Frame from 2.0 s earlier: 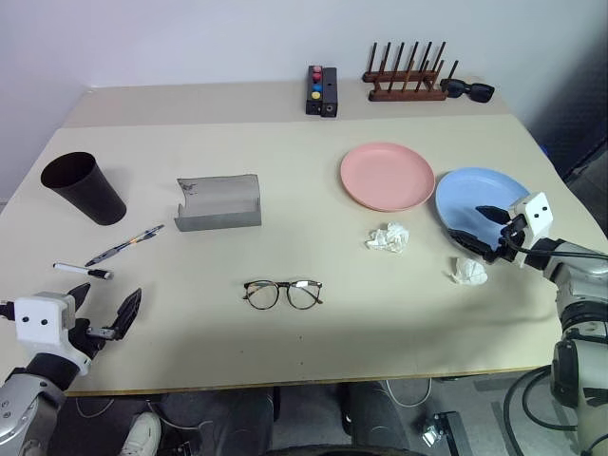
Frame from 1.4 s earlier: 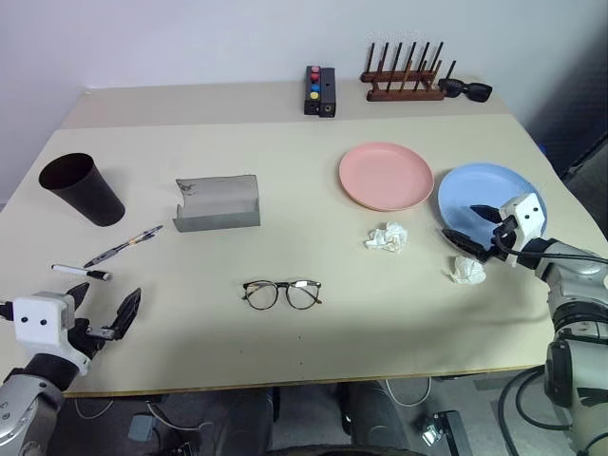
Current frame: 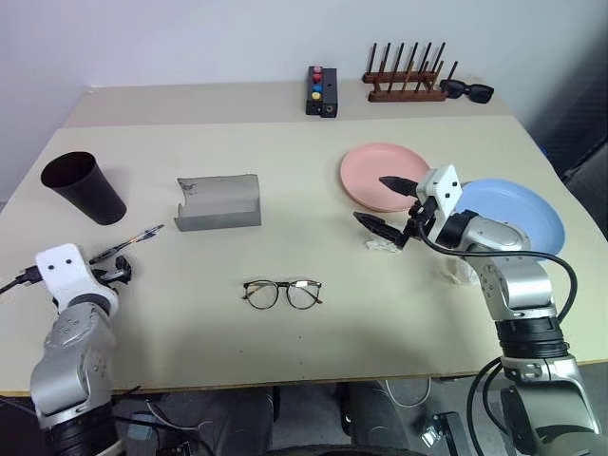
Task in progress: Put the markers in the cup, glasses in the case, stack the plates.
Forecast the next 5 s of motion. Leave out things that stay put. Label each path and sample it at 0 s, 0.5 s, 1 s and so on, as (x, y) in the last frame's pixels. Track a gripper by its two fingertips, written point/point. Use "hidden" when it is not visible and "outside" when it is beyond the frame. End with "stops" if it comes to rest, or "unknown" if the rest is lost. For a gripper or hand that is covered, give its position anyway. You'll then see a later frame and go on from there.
white marker with black cap: (89, 272) hidden hidden hidden hidden (17, 123) (24, 134) (34, 136) (40, 139) (45, 144) hidden
left gripper: (85, 264)/(121, 256) (83, 272)/(103, 263) (79, 276)/(89, 269) (67, 276)/(77, 269) (0, 183)/(0, 179) (13, 124)/(24, 122) (25, 141)/(34, 138) (37, 146)/(47, 143) (44, 149)/(53, 146) (47, 155)/(59, 152) (47, 152)/(70, 150)
right gripper: (353, 213)/(379, 179) (348, 214)/(373, 179) (339, 228)/(361, 190) (303, 283)/(309, 231) (290, 276)/(295, 224) (283, 271)/(291, 219) (275, 256)/(287, 203) (260, 240)/(275, 190) (259, 236)/(276, 187) stops

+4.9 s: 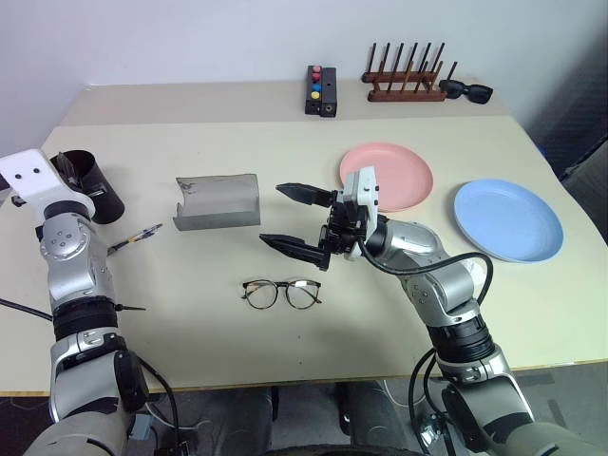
blue and grey pen: (124, 245) (119, 247) (115, 249) (113, 249) (113, 258) (59, 136) hidden (28, 140) (51, 162) (73, 184) (75, 185)
left gripper: (41, 157)/(61, 152) (71, 134)/(107, 141) (115, 227)/(149, 247) (118, 242)/(135, 257) (119, 249)/(125, 254) (55, 124)/(65, 127) (0, 103)/(0, 99) (20, 135)/(30, 132) (22, 149)/(46, 143) (18, 145)/(53, 137) (155, 187)/(181, 213)
right gripper: (259, 236)/(275, 187) (267, 230)/(284, 182) (280, 230)/(295, 181) (281, 238)/(295, 189) (280, 241)/(294, 191) (272, 247)/(284, 197) (251, 211)/(273, 161) (246, 217)/(269, 167) (244, 220)/(267, 171) (244, 223)/(266, 173) (277, 232)/(296, 184)

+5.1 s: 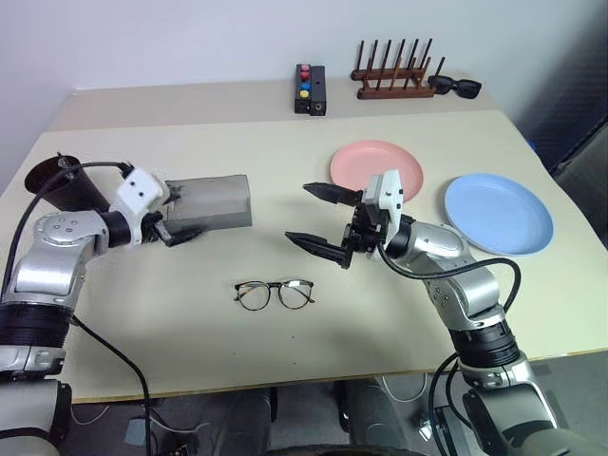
grey glasses case: (210, 204) (210, 204) (257, 214) (262, 235) stops
round clear-lens eyeglasses: (275, 294) (275, 294) (275, 294) (275, 294) (275, 294) (275, 294) (275, 294) (276, 294) (277, 294) (277, 294) (273, 265)
left gripper: (182, 195)/(206, 228) (197, 222)/(205, 235) (239, 232)/(249, 243) (244, 255)/(252, 266) (241, 254)/(250, 265) (248, 235)/(250, 254) (270, 244)/(264, 284) (281, 277)/(273, 309) (280, 282)/(276, 301) (279, 286)/(279, 293) (275, 258)/(275, 264)
right gripper: (284, 234)/(302, 186) (287, 239)/(307, 193) (291, 237)/(311, 191) (292, 237)/(313, 191) (291, 237)/(313, 192) (293, 241)/(313, 196) (302, 244)/(324, 199) (310, 246)/(332, 203) (311, 244)/(333, 202) (312, 243)/(334, 201) (321, 238)/(344, 198)

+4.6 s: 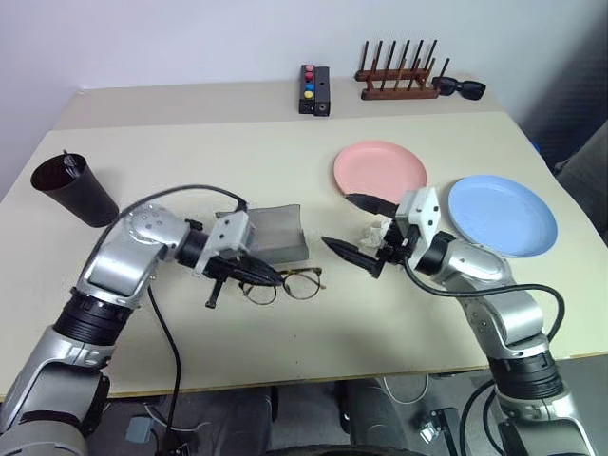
blue and grey pen: (75, 185) (75, 185) (75, 185) (75, 185) (75, 185) (75, 185) (75, 185) (75, 185) (75, 185) (78, 184) (89, 181)
grey glasses case: (259, 237) (259, 237) (259, 237) (259, 238) (259, 243) (262, 248) (263, 249) (264, 251) (264, 252) (265, 252) (271, 252)
round clear-lens eyeglasses: (281, 285) (271, 260) (263, 241) (262, 248) (262, 249) (264, 248) hidden hidden hidden hidden hidden
pink plate: (378, 174) (378, 174) (378, 174) (378, 174) (378, 174) (378, 174) (378, 174) (378, 174) (380, 172) (403, 163) (475, 161)
left gripper: (283, 277)/(282, 284) (274, 253)/(273, 259) (266, 234)/(264, 243) (264, 225)/(260, 242) (261, 188)/(261, 192) (257, 221)/(257, 225) (260, 230)/(260, 234) (263, 238)/(263, 242) (268, 242)/(268, 246) (274, 233)/(274, 236) (285, 223)/(285, 227)
right gripper: (321, 237)/(344, 197) (321, 239)/(344, 198) (321, 239)/(345, 199) (320, 239)/(344, 199) (319, 240)/(341, 199) (316, 242)/(339, 201) (327, 232)/(349, 192) (338, 221)/(359, 183) (351, 210)/(367, 180) (380, 196)/(386, 186) (437, 197)/(444, 190)

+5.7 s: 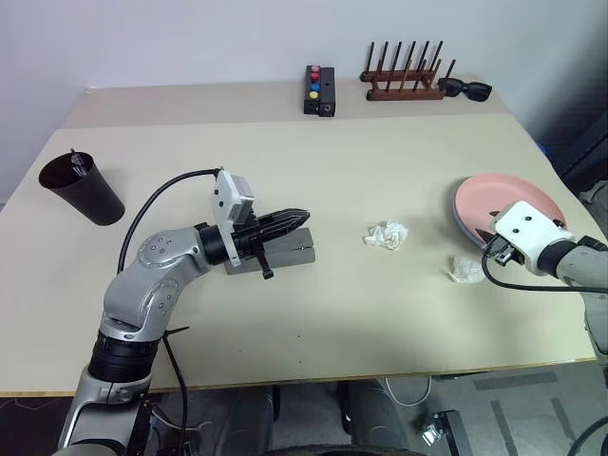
crumpled white tissue: (387, 236) (387, 236) (394, 231) (462, 207) (492, 221) (491, 229) (491, 230) (491, 230) (491, 230) (491, 230) hidden
crumpled white tissue: (468, 272) hidden hidden (468, 272) (468, 272) (468, 272) (468, 272) (492, 215) (492, 203) (488, 204) hidden
left gripper: (309, 213)/(310, 217) (298, 227)/(298, 231) (293, 235)/(293, 238) (296, 235)/(296, 239) (303, 237)/(303, 241) (314, 236)/(314, 240) (318, 239)/(318, 242) (327, 232)/(327, 236) (323, 231)/(323, 234) (234, 225)/(235, 229) (169, 250)/(171, 253)
right gripper: (475, 229)/(489, 213) (400, 245)/(418, 216) (386, 241)/(399, 219) (463, 215)/(468, 207) (491, 229)/(515, 213) (459, 270)/(492, 244) (460, 276)/(478, 266) (485, 220)/(499, 217) (480, 212)/(517, 199) (427, 217)/(457, 191) (403, 224)/(426, 199)

